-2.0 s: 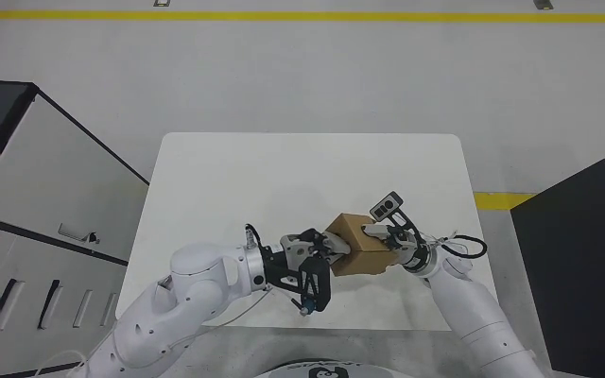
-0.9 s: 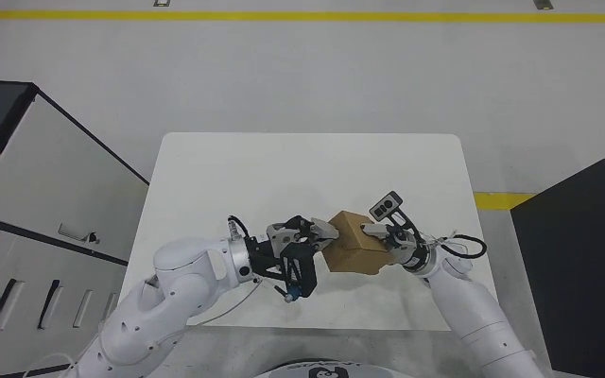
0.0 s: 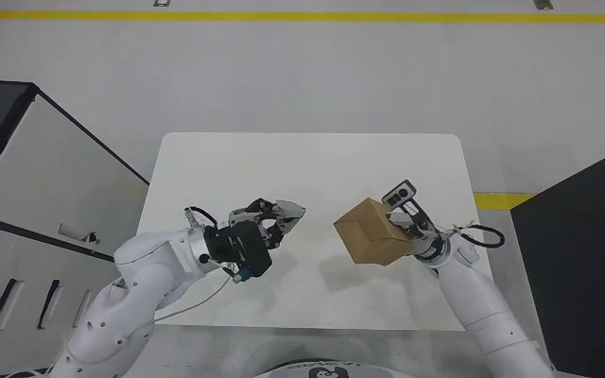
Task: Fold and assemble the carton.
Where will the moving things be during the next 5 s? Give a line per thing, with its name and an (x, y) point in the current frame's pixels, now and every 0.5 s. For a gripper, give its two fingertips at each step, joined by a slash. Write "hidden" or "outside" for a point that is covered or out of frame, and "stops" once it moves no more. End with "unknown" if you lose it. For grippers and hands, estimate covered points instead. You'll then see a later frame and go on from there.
brown cardboard carton: (372, 232) (372, 232) (371, 222) (374, 213) (367, 207) (359, 200) (350, 194) (338, 200) (325, 206) (320, 208) (319, 209)
robot's left gripper: (305, 207)/(305, 208) (295, 191)/(307, 230) (233, 178)/(256, 253) (219, 179)/(242, 252) (203, 177)/(227, 246) stops
robot's right gripper: (383, 221)/(382, 221) (384, 220)/(383, 220) (367, 220)/(367, 220) (360, 223)/(360, 223) (342, 215)/(342, 215) (346, 214)/(346, 214) (338, 220)/(338, 219) (335, 225)/(335, 224) (318, 230)/(318, 230) (319, 231)/(319, 230) (318, 225)/(318, 224)

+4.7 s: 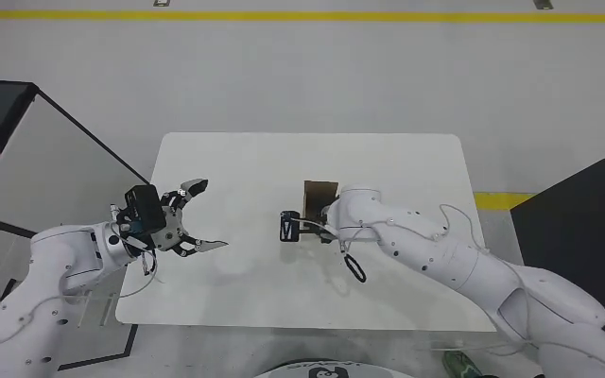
robot's left gripper: (203, 177)/(227, 246) (203, 177)/(227, 246) (203, 177)/(227, 246) (203, 177)/(227, 246) (203, 177)/(227, 246) (203, 177)/(227, 246) (203, 177)/(227, 246) (203, 177)/(227, 246) (228, 198)/(241, 258) (243, 214)/(248, 232) (263, 221)/(263, 222)
robot's right gripper: (318, 228)/(318, 228) (316, 225)/(316, 225) (315, 230)/(315, 226) (313, 242)/(317, 208) (318, 246)/(332, 191) (341, 249)/(351, 191) (350, 249)/(355, 197) (375, 226)/(365, 195) (369, 220)/(361, 201) (355, 211)/(354, 205) (349, 210)/(349, 210)

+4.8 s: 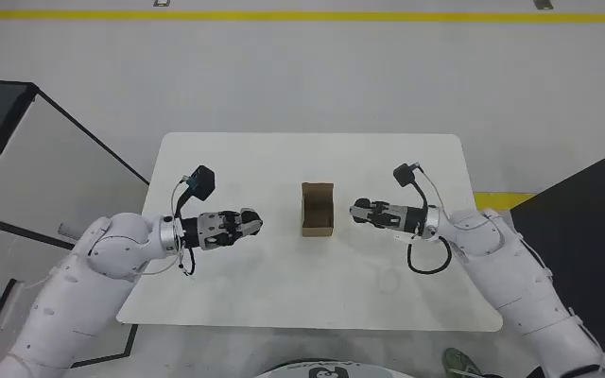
robot's left gripper: (263, 223)/(263, 223) (264, 220)/(264, 221) (282, 212)/(283, 212) (286, 210)/(286, 210) (295, 197)/(295, 197) (302, 204)/(302, 204) (308, 209)/(308, 209) (308, 209)/(308, 209) (312, 213)/(312, 213) stops
robot's right gripper: (349, 210)/(349, 210) (349, 210)/(349, 210) (346, 204)/(346, 204) (346, 203)/(346, 203) (340, 204)/(340, 205) (336, 203)/(336, 204) (328, 205)/(328, 205) (324, 206)/(325, 206) stops

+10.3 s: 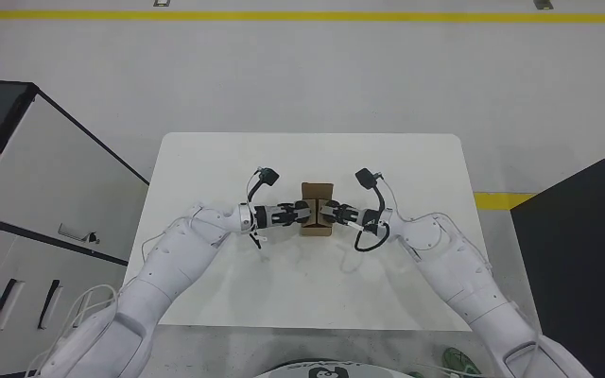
robot's left gripper: (311, 212)/(311, 212) (303, 204)/(309, 210) (294, 208)/(301, 222) (297, 222)/(301, 238) (300, 235)/(303, 252) (305, 235)/(310, 250) (301, 225)/(307, 239) (297, 215)/(303, 228) (291, 217)/(298, 227) (296, 213)/(302, 223) (287, 210)/(293, 218)
robot's right gripper: (321, 210)/(321, 210) (328, 204)/(330, 205) (352, 203)/(347, 211) (372, 190)/(356, 200) (364, 165)/(352, 178) (337, 159)/(333, 174) (331, 169)/(328, 184) (333, 179)/(328, 193) (338, 175)/(332, 189) (332, 185)/(327, 199) (339, 184)/(333, 197)

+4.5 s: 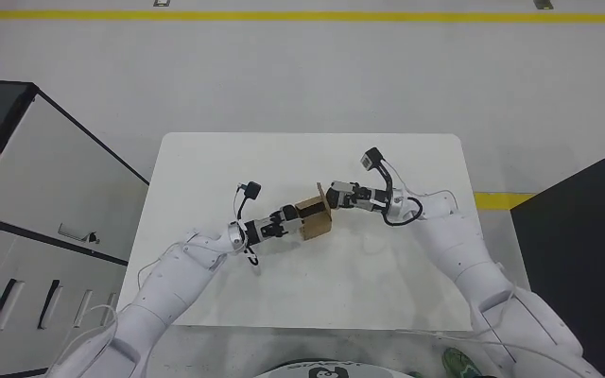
robot's left gripper: (296, 213)/(302, 223) (287, 210)/(293, 218) (289, 203)/(289, 203) (292, 213)/(293, 213) (300, 215)/(300, 215) stops
robot's right gripper: (332, 185)/(327, 199) (339, 184)/(333, 197) (340, 181)/(335, 194) (344, 180)/(342, 193) (342, 181)/(341, 195) (346, 179)/(353, 194) (341, 186)/(360, 198) (338, 195)/(364, 194) (347, 184)/(367, 190) (337, 191)/(348, 192) (328, 194)/(338, 192)

